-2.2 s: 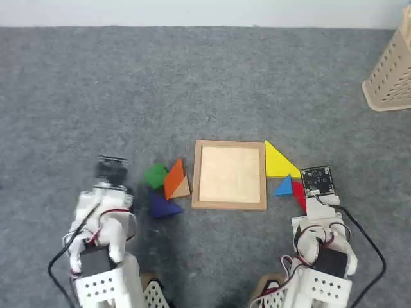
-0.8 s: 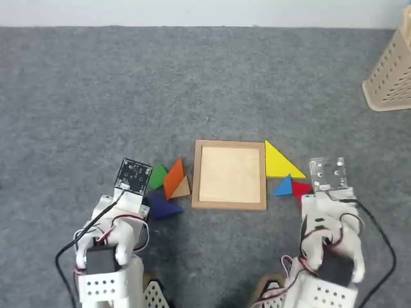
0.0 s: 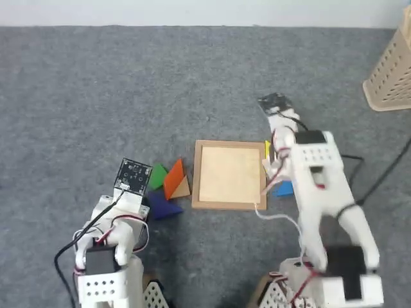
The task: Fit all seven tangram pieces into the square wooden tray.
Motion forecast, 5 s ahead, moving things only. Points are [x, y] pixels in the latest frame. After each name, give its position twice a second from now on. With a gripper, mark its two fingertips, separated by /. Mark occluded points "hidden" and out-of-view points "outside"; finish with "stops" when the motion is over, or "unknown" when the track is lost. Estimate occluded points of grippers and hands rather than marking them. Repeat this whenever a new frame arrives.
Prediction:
large yellow triangle: [279, 164] [279, 164] [279, 164] [279, 164] [280, 165] [280, 166] [281, 166] [283, 167] [294, 172] [297, 173] hidden
small light blue triangle: [284, 187] [284, 187] [284, 187] [284, 187] [284, 187] [284, 187] [284, 188] [284, 188] [286, 193] [287, 195] [288, 199]
right gripper: [281, 159]/[288, 156] [265, 162]/[277, 154] [270, 165]/[283, 155] [275, 167]/[289, 157] [275, 169]/[290, 158] [273, 168]/[288, 158] [271, 171]/[286, 160] [276, 172]/[291, 161] [285, 164]/[300, 156] [289, 171]/[303, 163] [285, 180]/[301, 168]

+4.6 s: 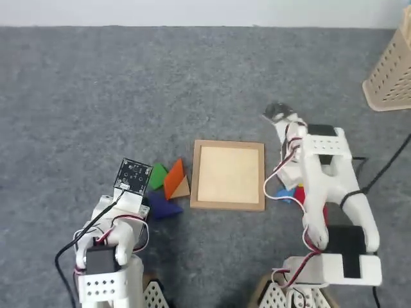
large yellow triangle: [297, 173] hidden [299, 168] [298, 169] [299, 169] [299, 169] [299, 169] [294, 164] [290, 160] hidden hidden
right gripper: [289, 174]/[304, 165] [284, 182]/[301, 169] [284, 167]/[299, 158] [280, 163]/[296, 155] [283, 162]/[298, 155] [284, 162]/[299, 153] [281, 175]/[298, 162] [282, 168]/[295, 158] [270, 163]/[279, 156] [222, 169]/[228, 159] [222, 167]/[228, 156]

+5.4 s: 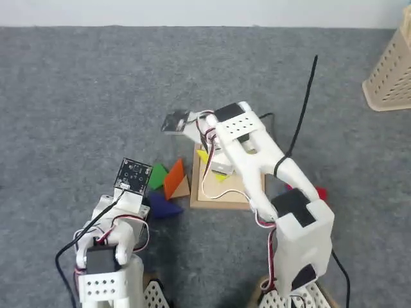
large yellow triangle: [223, 163] [223, 163] [228, 159] [231, 156] stops
large red triangle: [310, 196] [310, 196] [310, 196] [310, 196] [310, 196] [311, 196] hidden [330, 174] stops
right gripper: [222, 166]/[229, 154] [225, 160]/[235, 151] [237, 155]/[248, 147] [268, 156]/[278, 148] [296, 178]/[306, 168] [300, 190]/[312, 179] [311, 181]/[324, 171] [326, 175]/[340, 165] [321, 186]/[338, 172] [323, 177]/[339, 168] [319, 185]/[336, 172]

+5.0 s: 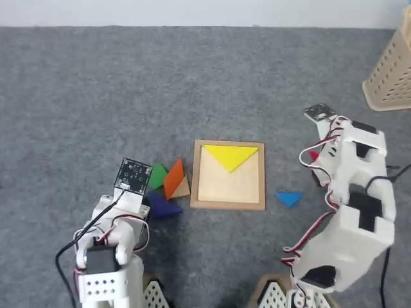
large red triangle: [330, 172] [328, 172] [328, 171] hidden [329, 174] [326, 175] [319, 173] [316, 171] [302, 165] [286, 169] [290, 171]
right gripper: [319, 185]/[336, 172] [316, 182]/[332, 169] [317, 175]/[332, 164] [316, 175]/[332, 164] [319, 169]/[334, 163] [316, 179]/[334, 173] [305, 178]/[324, 170] [304, 175]/[322, 167] [293, 159]/[309, 153] [273, 151]/[290, 145] [279, 166]/[298, 162]

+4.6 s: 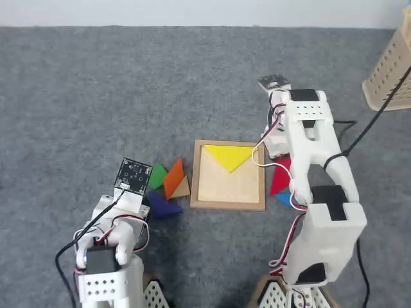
right gripper: [274, 157]/[291, 151] [281, 169]/[299, 164] [279, 166]/[298, 162] [282, 170]/[301, 167] [282, 170]/[302, 167] [278, 164]/[298, 161] [273, 169]/[293, 164] [270, 174]/[292, 167] [274, 164]/[295, 159] [273, 166]/[295, 160] [272, 172]/[293, 165]

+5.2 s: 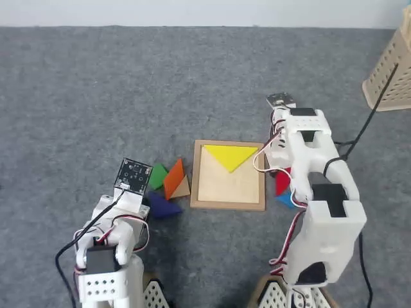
large red triangle: [287, 169] [286, 171] [285, 171] [286, 172] [288, 172] [293, 174] [282, 167] [240, 160] [215, 168] [208, 172] [204, 175]
right gripper: [272, 173]/[293, 166] [272, 166]/[292, 159] [271, 166]/[290, 160] [273, 170]/[290, 164] [278, 171]/[294, 166] [287, 172]/[298, 169] [279, 162]/[286, 161] [237, 156]/[244, 154] [211, 162]/[218, 161] [204, 166]/[212, 165] [200, 170]/[207, 169]

